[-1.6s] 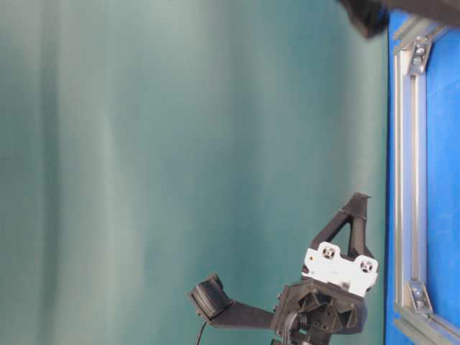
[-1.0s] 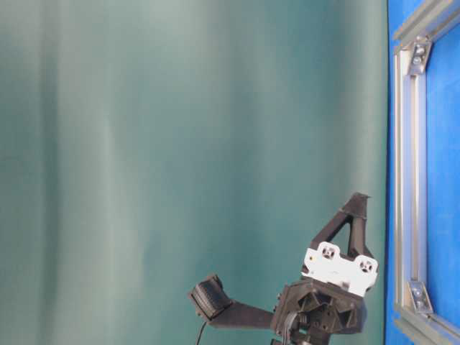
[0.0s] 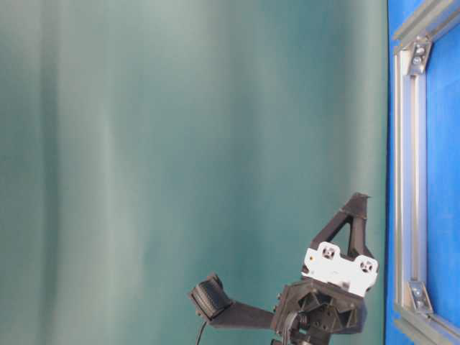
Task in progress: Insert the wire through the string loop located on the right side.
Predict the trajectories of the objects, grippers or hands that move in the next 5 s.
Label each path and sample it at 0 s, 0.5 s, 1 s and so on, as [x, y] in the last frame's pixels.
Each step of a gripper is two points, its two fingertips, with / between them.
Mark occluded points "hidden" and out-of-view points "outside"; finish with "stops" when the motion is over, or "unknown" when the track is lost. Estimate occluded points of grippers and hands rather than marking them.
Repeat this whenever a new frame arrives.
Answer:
left gripper: [368, 196]/[364, 195] [368, 196]/[364, 195] [368, 196]/[364, 195] [368, 196]/[364, 195] [370, 195]/[365, 194] [381, 188]/[376, 186] [392, 180]/[387, 178] [407, 144]/[402, 142] [426, 85]/[420, 84] [444, 27]/[438, 26] outside

